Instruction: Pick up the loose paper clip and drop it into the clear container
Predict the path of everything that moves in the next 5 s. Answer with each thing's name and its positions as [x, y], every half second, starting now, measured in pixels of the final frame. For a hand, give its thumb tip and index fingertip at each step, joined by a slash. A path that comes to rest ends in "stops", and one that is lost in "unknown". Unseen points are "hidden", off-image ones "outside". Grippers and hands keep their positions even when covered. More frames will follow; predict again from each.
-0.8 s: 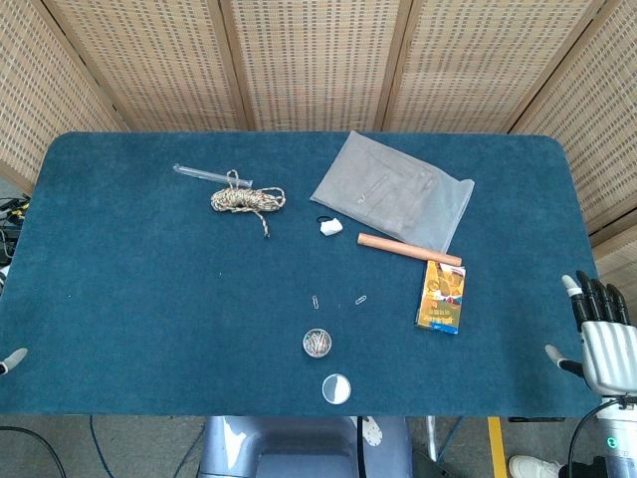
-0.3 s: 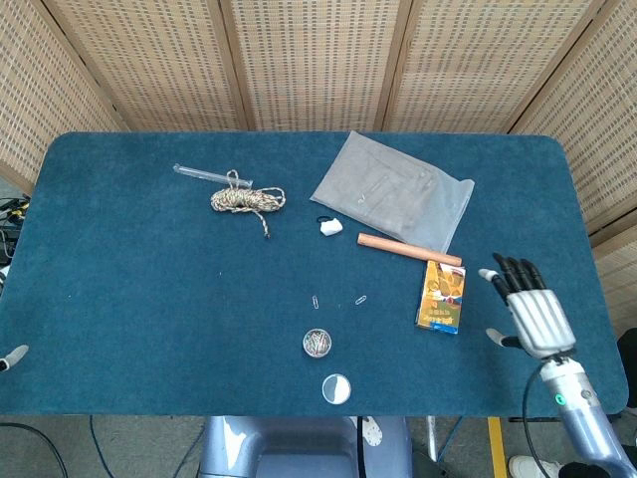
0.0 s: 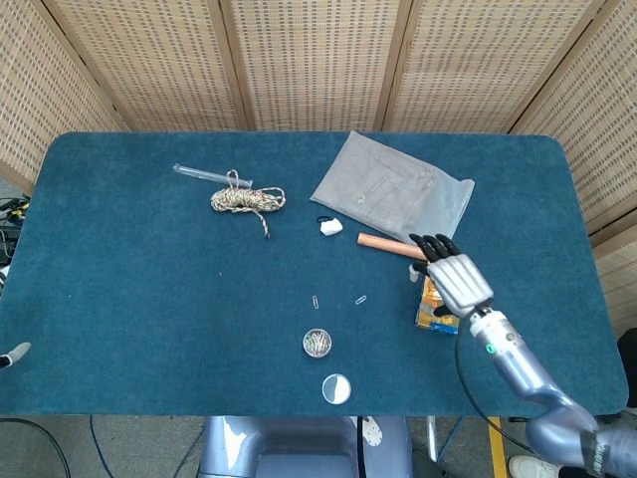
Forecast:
silver paper clip: [360, 300] [360, 300] [360, 300] [360, 300] [360, 300] hidden hidden hidden hidden hidden [317, 343]
right robot hand: [425, 308]/[413, 279] [366, 299]/[361, 287] [360, 307]/[355, 295] [357, 307]/[353, 296] [358, 306]/[354, 296] [358, 306]/[359, 302] [354, 307]/[355, 303] [318, 337]/[317, 332] [309, 342]/[308, 336] [315, 343]/[308, 333] [369, 322]/[353, 288]

